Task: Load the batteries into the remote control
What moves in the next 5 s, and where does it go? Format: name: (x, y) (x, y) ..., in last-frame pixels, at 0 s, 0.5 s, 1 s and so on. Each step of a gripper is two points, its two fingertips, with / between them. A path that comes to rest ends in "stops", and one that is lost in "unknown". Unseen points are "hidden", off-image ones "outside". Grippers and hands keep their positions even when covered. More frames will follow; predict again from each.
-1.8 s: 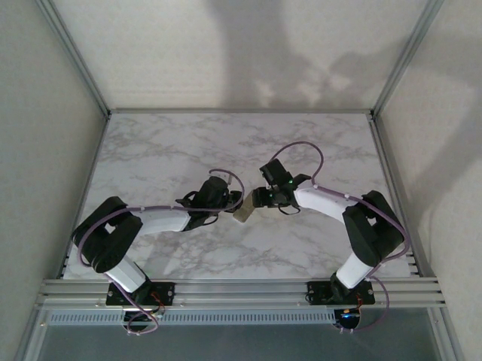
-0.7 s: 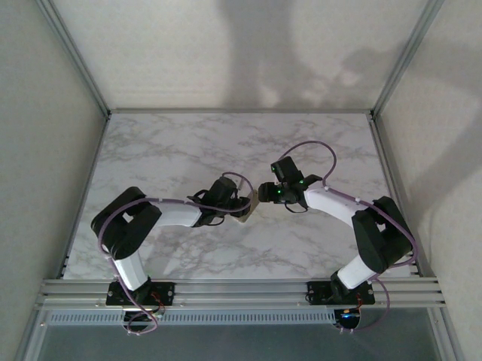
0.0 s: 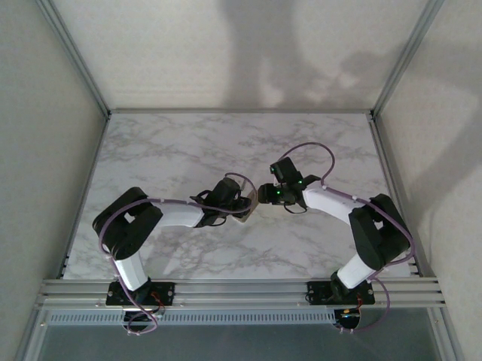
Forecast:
white remote control: (248, 206) (249, 205) (249, 206) (249, 206) (249, 207) (249, 207) (249, 207) (249, 207) (248, 208) (245, 209) (238, 210)
robot's left gripper: (238, 200)/(247, 202) (237, 200)/(247, 203) (237, 200)/(247, 203) (236, 201)/(247, 204) (236, 201)/(246, 204) (236, 201)/(246, 204) (236, 201)/(246, 204) (227, 198)/(241, 200) (204, 196)/(228, 193) (197, 198)/(220, 193) (191, 199)/(215, 193)
robot's right gripper: (262, 197)/(275, 197) (257, 189)/(265, 189) (253, 190)/(257, 191) (255, 193)/(257, 193) (254, 194)/(258, 194) (256, 196)/(263, 195) (258, 197)/(265, 196) (257, 191)/(269, 191) (250, 191)/(269, 190) (245, 197)/(263, 196) (236, 225)/(254, 222)

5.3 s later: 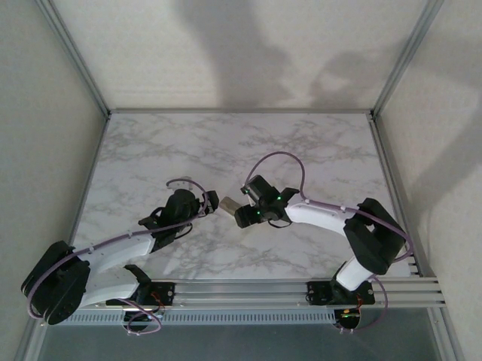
white remote control: (235, 210) (234, 211) (235, 212) (233, 182) (228, 160) (224, 156) (223, 154) (225, 157) (228, 164) (231, 170) (234, 174)
robot's left gripper: (188, 199)/(212, 194) (188, 199)/(211, 193) (186, 199)/(209, 192) (193, 189)/(211, 179) (207, 166)/(214, 158) (216, 159)/(218, 152) (220, 157)/(222, 150) (224, 154)/(225, 150) (221, 155)/(226, 150) (229, 173)/(240, 170) (231, 179)/(243, 177)
robot's right gripper: (240, 219)/(258, 212) (239, 221)/(253, 212) (240, 222)/(249, 215) (235, 205)/(244, 201) (226, 170)/(231, 172) (224, 167)/(228, 170) (224, 165)/(227, 169) (224, 165)/(227, 169) (240, 166)/(250, 173) (263, 181)/(281, 186) (272, 184)/(292, 188)

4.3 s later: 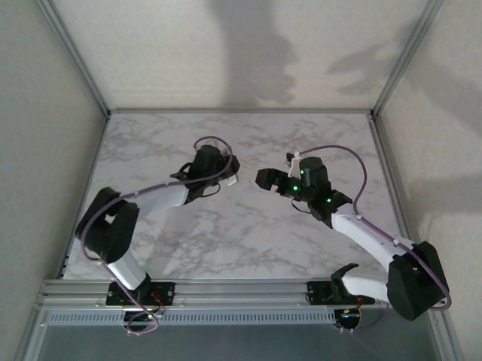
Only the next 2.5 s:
white remote control: (230, 168) (233, 172) (236, 177) stops
robot's left gripper: (225, 166)/(235, 161) (229, 180)/(240, 178) (228, 180)/(247, 178) (170, 154)/(195, 141) (109, 191)/(131, 173) (113, 183)/(136, 168)
robot's right gripper: (256, 176)/(272, 181) (271, 182)/(290, 186) (278, 184)/(300, 189) (298, 180)/(325, 180) (322, 175)/(348, 178) (317, 178)/(342, 181)

